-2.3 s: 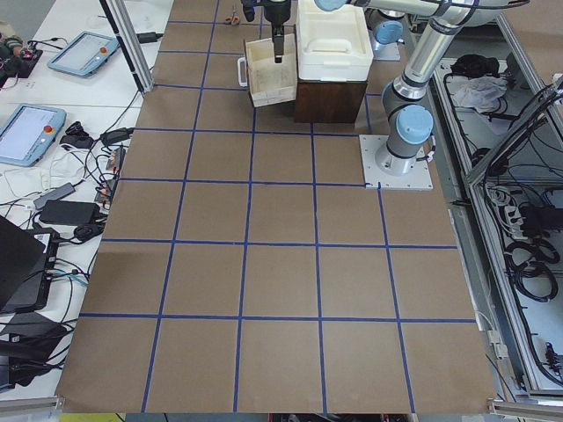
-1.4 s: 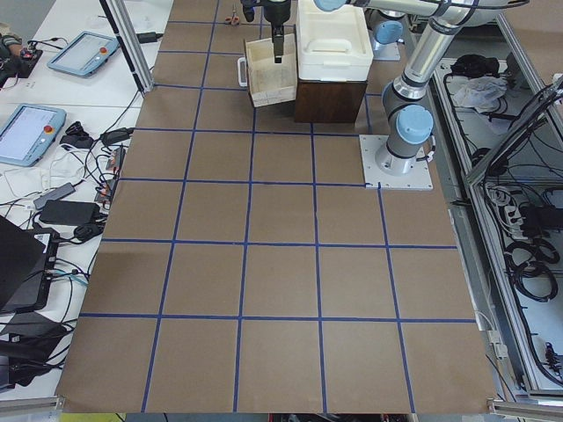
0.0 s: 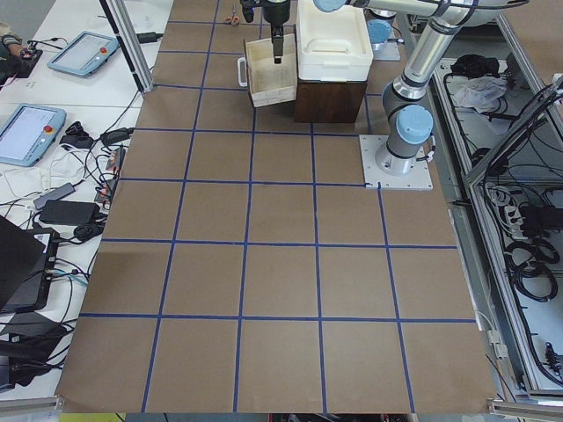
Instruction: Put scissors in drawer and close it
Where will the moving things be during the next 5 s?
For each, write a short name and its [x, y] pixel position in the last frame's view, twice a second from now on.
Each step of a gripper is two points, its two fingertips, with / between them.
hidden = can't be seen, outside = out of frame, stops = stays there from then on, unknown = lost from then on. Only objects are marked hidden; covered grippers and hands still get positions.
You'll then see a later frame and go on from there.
robot's right gripper: outside outside outside outside [247, 4]/[231, 0] [243, 7]/[226, 4] [242, 11]/[226, 8] [241, 13]/[225, 10] [241, 14]/[226, 12] [238, 15]/[231, 14] [237, 10]/[231, 10]

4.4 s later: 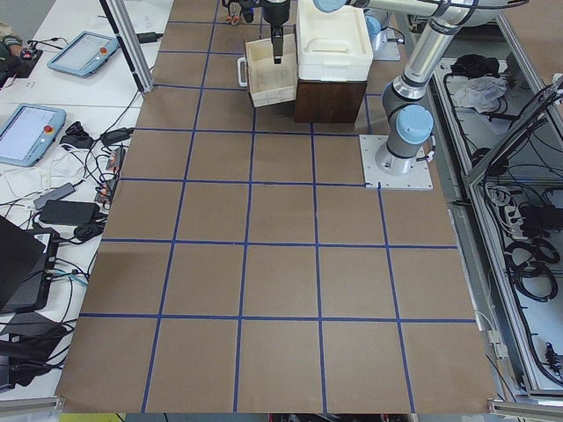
orange-handled scissors: [232, 18] [233, 12] [233, 7] [233, 1] [242, 13] [250, 24] [258, 37] [265, 50] [269, 61] [269, 67] [268, 74]
robot's right gripper: [238, 15]/[231, 14] [237, 13]/[231, 12] [237, 0]/outside outside outside [251, 11]/[245, 11] [263, 31]/[257, 32] [272, 46]/[266, 47] [274, 55]/[268, 56] [274, 60]/[268, 60] [277, 47]/[256, 44]

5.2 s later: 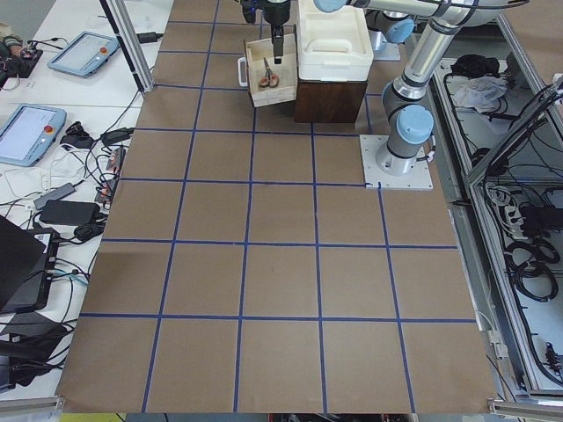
robot's left gripper: [277, 65]/[276, 45] [273, 66]/[272, 47] [263, 75]/[262, 56] [254, 94]/[255, 76] [230, 101]/[233, 83] [221, 94]/[220, 78] [221, 92]/[217, 77] [226, 98]/[221, 83] [230, 98]/[227, 84] [237, 98]/[234, 85] [244, 98]/[243, 85]
robot's right gripper: [274, 33]/[254, 26] [260, 7]/outside outside outside stops

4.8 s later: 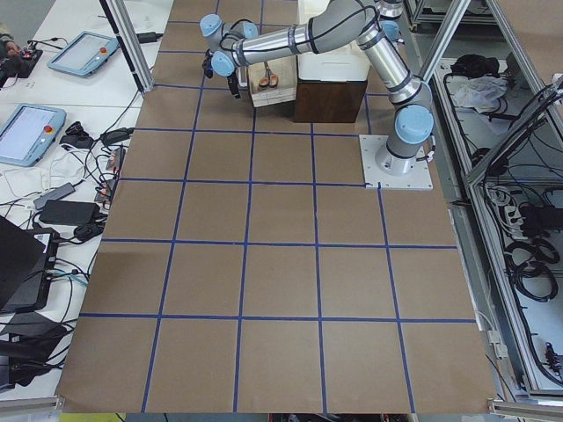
orange-handled scissors: [268, 76] [269, 76] [270, 74] [273, 73] [276, 72] [279, 71] [285, 68] [290, 65] hidden hidden hidden
wooden drawer with white handle: [270, 70] [272, 70] [273, 69] [276, 68] [278, 68] [281, 68] [287, 65] [292, 63] [302, 64] [312, 66] [312, 66]
robot's left gripper: [242, 98]/[240, 84] [246, 98]/[244, 85] [246, 94]/[244, 81] [245, 91]/[243, 78] [247, 86]/[245, 72] [249, 80]/[247, 66] [255, 74]/[253, 61] [269, 75]/[267, 62] [272, 75]/[269, 62] [281, 72]/[279, 61] [283, 72]/[280, 60]

